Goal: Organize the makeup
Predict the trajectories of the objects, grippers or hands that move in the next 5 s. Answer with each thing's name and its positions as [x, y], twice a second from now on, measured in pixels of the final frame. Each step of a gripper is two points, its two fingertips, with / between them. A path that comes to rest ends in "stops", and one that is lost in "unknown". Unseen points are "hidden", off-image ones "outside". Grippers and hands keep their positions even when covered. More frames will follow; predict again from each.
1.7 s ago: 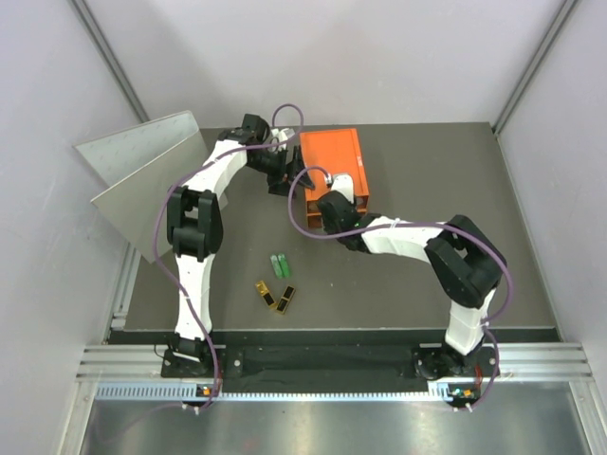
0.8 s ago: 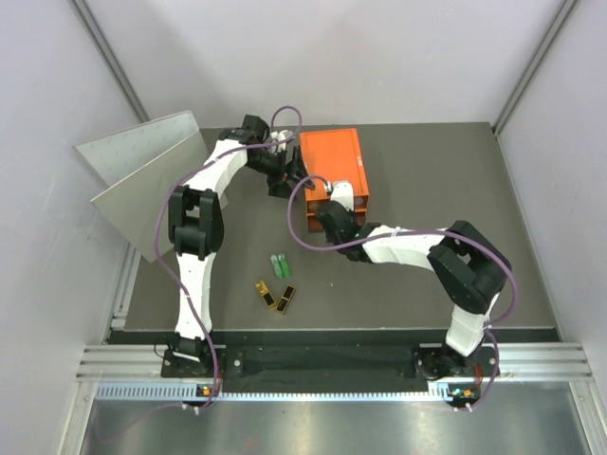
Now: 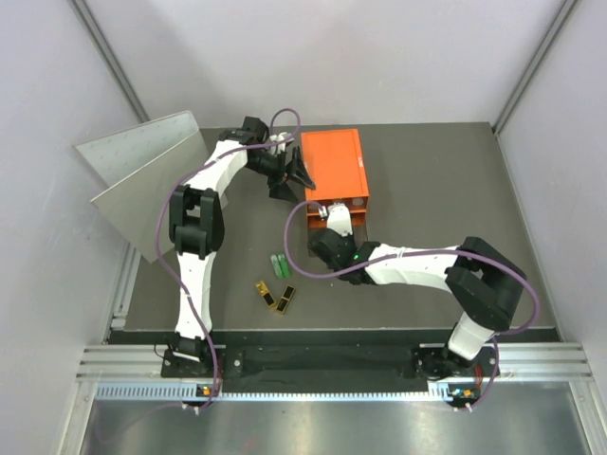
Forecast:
black and gold lipstick: [266, 294] [266, 294] [266, 294] [266, 294] [266, 294] [266, 294] [266, 294] [266, 294] [267, 295] [277, 258] [305, 232]
robot's left gripper: [299, 201]/[315, 188] [299, 201]/[315, 188] [295, 197]/[314, 186] [279, 166]/[302, 161] [266, 190]/[292, 186] [248, 250]/[277, 243] [239, 294]/[269, 281] [246, 301]/[276, 290] [267, 294]/[273, 292] [273, 259]/[280, 257] [302, 229]/[308, 227]
robot's right gripper: [332, 253]/[342, 251] [322, 265]/[344, 255] [314, 251]/[338, 240] [312, 243]/[342, 230] [329, 208]/[365, 201] [346, 149]/[367, 147] [338, 169]/[338, 169] stops

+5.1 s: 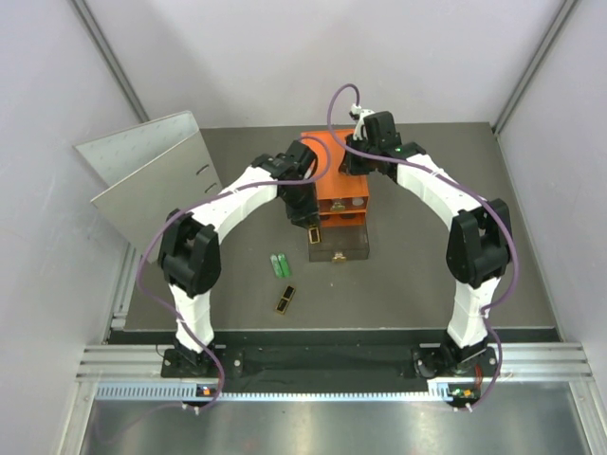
black and gold lipstick: [314, 230] [324, 237] stops
black and gold lipstick: [285, 300] [285, 300] [285, 300] [285, 300] [286, 296] [292, 276] [318, 237] [323, 231] [318, 233] [317, 243] [317, 243]
robot's left gripper: [313, 227]/[320, 226] [314, 229]/[330, 225] [302, 226]/[325, 222] [267, 285]/[292, 284] [284, 300]/[296, 302] [289, 282]/[295, 283] [317, 231]/[323, 232] [324, 230]/[331, 230] [318, 228]/[324, 228] [302, 237]/[325, 238] [292, 229]/[314, 229]

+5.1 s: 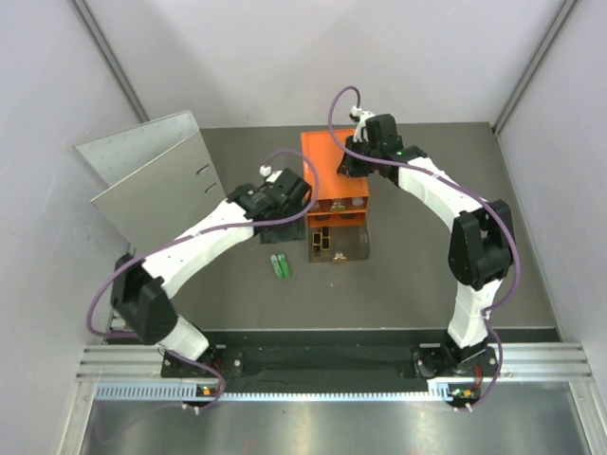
green tube: [285, 265] [285, 265] [285, 265] [286, 265] [288, 265] [288, 264] [285, 261] [286, 260] [287, 260] [290, 260] [295, 250]
robot's left gripper: [279, 240]/[300, 238] [270, 272]/[287, 268] [275, 266]/[286, 262] [277, 266]/[286, 263] [279, 266]/[291, 263] [280, 266]/[292, 263] [282, 247]/[284, 247] [276, 243]/[289, 242] [281, 256]/[292, 255] [286, 262]/[296, 261] [294, 259]/[297, 259]

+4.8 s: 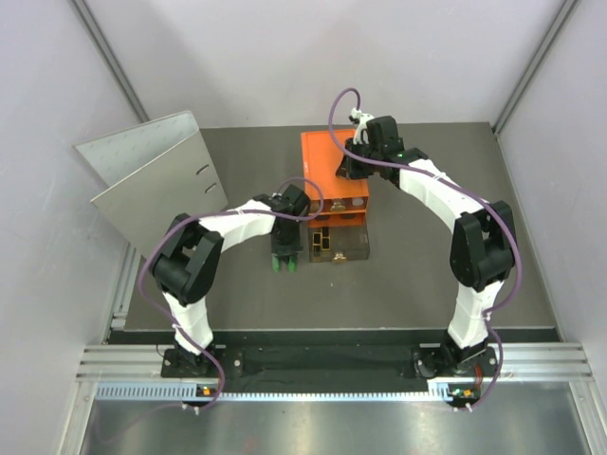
green tube: [291, 260] [302, 234] [315, 232] [328, 234] [354, 237] [361, 238] stops
light green tube: [276, 260] [282, 259] [285, 259] [281, 259] [279, 259] [279, 259] [279, 259] [280, 255] [297, 224] [327, 229] [340, 241]
robot's left gripper: [293, 262]/[294, 262] [303, 233]/[307, 233] [317, 231]/[321, 230] [329, 235]/[334, 234] [323, 236]/[340, 232] [273, 255]/[292, 251] [270, 268]/[287, 265] [282, 262]/[284, 261] [300, 214]/[303, 213] [329, 234]/[333, 234] [328, 238]/[347, 237]

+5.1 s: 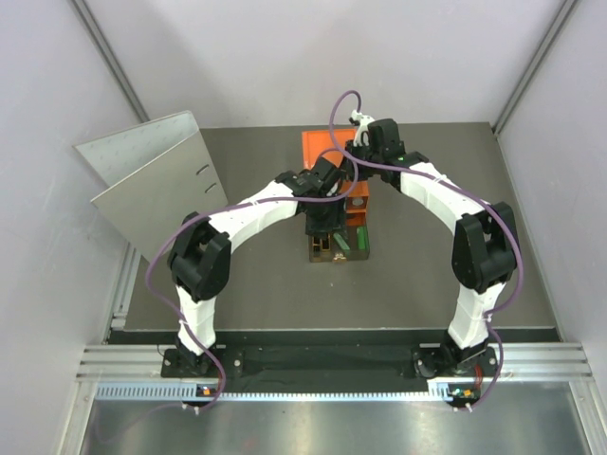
clear lower drawer with gold handle: [338, 231] [338, 231] [338, 231] [338, 231] [337, 222] [337, 210] hidden hidden [336, 198] stops
robot's left gripper: [328, 238]/[346, 237] [320, 239]/[326, 239] [325, 274]/[325, 274] [318, 264]/[318, 264] [320, 250]/[320, 250] [319, 237]/[319, 237] [322, 225]/[322, 225] [322, 225]/[322, 225] [310, 201]/[318, 202] [249, 197]/[283, 197] [235, 216]/[268, 215]
robot's right gripper: [336, 176]/[336, 176] [336, 176]/[336, 176] [336, 176]/[336, 176] [336, 176]/[336, 176] [336, 176]/[336, 176] [336, 176]/[336, 176] [336, 177]/[336, 177] [336, 177]/[336, 177] [338, 177]/[339, 177] [342, 165]/[368, 164] [399, 183]/[430, 188]

